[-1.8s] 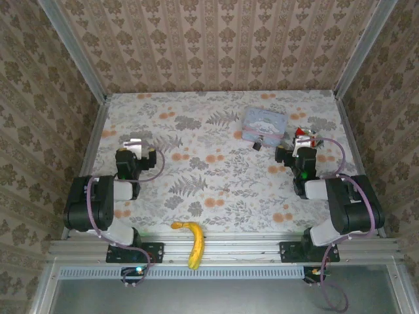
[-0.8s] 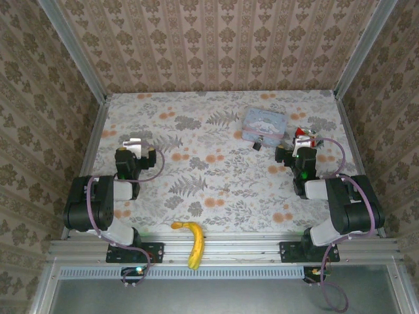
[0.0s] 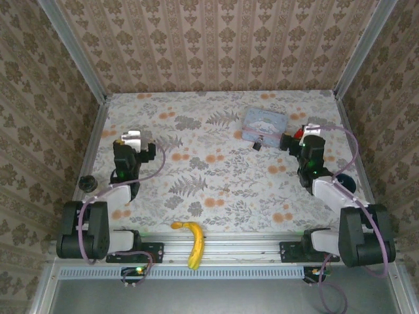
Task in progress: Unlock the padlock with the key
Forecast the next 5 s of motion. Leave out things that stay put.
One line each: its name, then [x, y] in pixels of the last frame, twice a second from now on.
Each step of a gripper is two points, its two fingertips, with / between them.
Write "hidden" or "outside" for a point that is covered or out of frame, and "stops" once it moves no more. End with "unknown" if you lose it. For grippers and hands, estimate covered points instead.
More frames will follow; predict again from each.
light blue tin box: [264, 127] [264, 127] [264, 127] [264, 127] [261, 127] [245, 133] [222, 144] [200, 155] [199, 155] [202, 152] [200, 152]
small black padlock: [257, 145] [257, 145] [257, 145] [257, 145] [257, 145] [246, 151] [228, 161] [211, 171] [208, 173] [209, 171] hidden
robot's left gripper: [125, 139]/[149, 140] [153, 115]/[176, 113] [211, 115]/[228, 115] [231, 117]/[242, 116] [241, 125]/[248, 124] [224, 132]/[227, 132] [194, 152]/[196, 152] [182, 166]/[188, 165] [180, 160]/[186, 158] [184, 156]/[190, 154] [168, 158]/[187, 152]
robot's right gripper: [288, 134]/[312, 138] [283, 122]/[301, 127] [273, 122]/[289, 128] [273, 124]/[288, 130] [270, 125]/[281, 130] [253, 127]/[264, 131] [221, 136]/[231, 137] [208, 144]/[218, 144] [212, 143]/[226, 142] [230, 170]/[242, 167] [222, 190]/[234, 187]

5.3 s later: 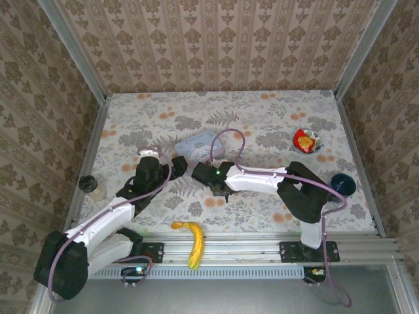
robot's left gripper: [164, 165]/[182, 159] [163, 167]/[182, 161] [163, 168]/[182, 162] [163, 169]/[182, 162] [164, 169]/[182, 162] [164, 170]/[183, 164] [174, 166]/[191, 165] [195, 166]/[207, 171] [197, 166]/[204, 174] [203, 173]/[208, 179] [206, 175]/[208, 179]
robot's right gripper: [222, 187]/[233, 184] [226, 188]/[236, 187] [232, 191]/[241, 189] [229, 188]/[239, 188] [233, 191]/[239, 191] [235, 191]/[235, 191] [231, 181]/[231, 181] [219, 176]/[219, 176] [215, 175]/[216, 174] stops

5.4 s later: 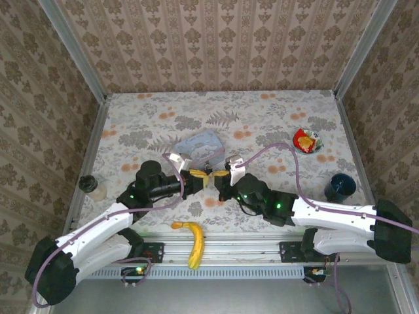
small metal key: [211, 175] [210, 175] [212, 179] [220, 190] [221, 195] [222, 196] [221, 195] stops
robot's left gripper: [206, 176]/[208, 178] [208, 176]/[208, 176] [209, 179]/[209, 179] [218, 189]/[218, 189] [219, 196]/[219, 196] stops
robot's right gripper: [215, 174]/[215, 174] [214, 175]/[217, 174] [229, 172]/[239, 168] [236, 190]/[244, 181] [226, 196]/[232, 188] [221, 197]/[225, 189] [221, 197]/[224, 191] [220, 197]/[224, 190] [219, 195]/[221, 190] stops

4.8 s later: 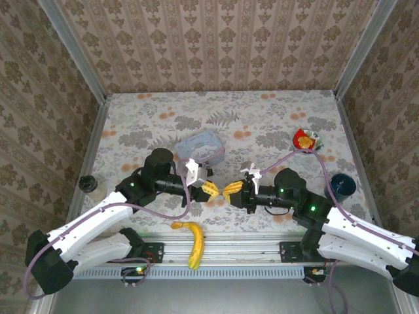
robot's left gripper: [218, 194]/[218, 194] [218, 194]/[218, 194] [218, 193]/[218, 193] [217, 194]/[217, 194] [217, 195]/[217, 195] [215, 181]/[215, 194] [217, 177]/[218, 187] [217, 183]/[218, 189] [217, 184]/[218, 189] [217, 187]/[218, 190] [217, 188]/[218, 191]

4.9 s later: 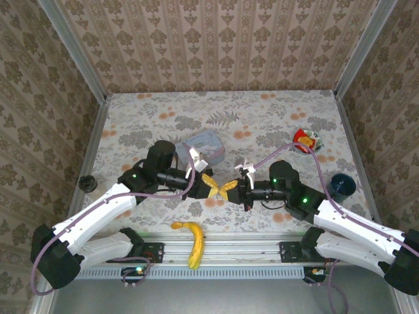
small metal key: [218, 190] [218, 190] [217, 187] [217, 185] [217, 184] [216, 182] [215, 182] [229, 176] [240, 173] [246, 174] [248, 175]
robot's left gripper: [217, 188]/[218, 191] [217, 190]/[217, 190] [216, 188]/[216, 188] [216, 183]/[216, 183] [215, 182]/[215, 183] [214, 181]/[214, 181] [213, 179]/[213, 179] [192, 153]/[205, 167] [183, 167]/[205, 168] [192, 173]/[212, 171] [197, 170]/[214, 167]
robot's right gripper: [220, 191]/[220, 191] [220, 192]/[221, 189] [217, 191]/[218, 187] [217, 191]/[218, 186] [219, 186]/[221, 181] [218, 185]/[219, 181] [218, 182]/[218, 182] [229, 174]/[230, 174] [245, 174]/[245, 174] [249, 177]/[249, 177] [252, 178]/[252, 178]

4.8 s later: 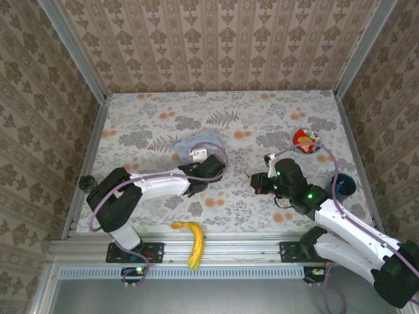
light blue tin box: [200, 151] [199, 148] [198, 147] [198, 147] [198, 145] [198, 144] [200, 144] [205, 151] [208, 154] [211, 156] [214, 156]
small metal key: [247, 175] [249, 175] [250, 175] [251, 176] [250, 175] [249, 175] [249, 179] [244, 184] [234, 192] [227, 188] [228, 185]
robot's left gripper: [196, 171]/[214, 168] [194, 169]/[209, 166] [197, 168]/[213, 166] [198, 167]/[213, 164] [199, 166]/[209, 164] [202, 161]/[209, 160] [204, 161]/[209, 160] [211, 173]/[217, 171] [216, 177]/[221, 175] [217, 178]/[222, 175] [221, 179]/[226, 175]
robot's right gripper: [251, 178]/[251, 178] [253, 178]/[253, 178] [253, 178]/[254, 178] [254, 179]/[254, 179] [253, 177]/[253, 177] [253, 177]/[253, 177] [252, 180]/[252, 180] [247, 188]/[247, 188] [234, 196]/[235, 196] [228, 191]/[229, 191] [231, 188]/[231, 188]

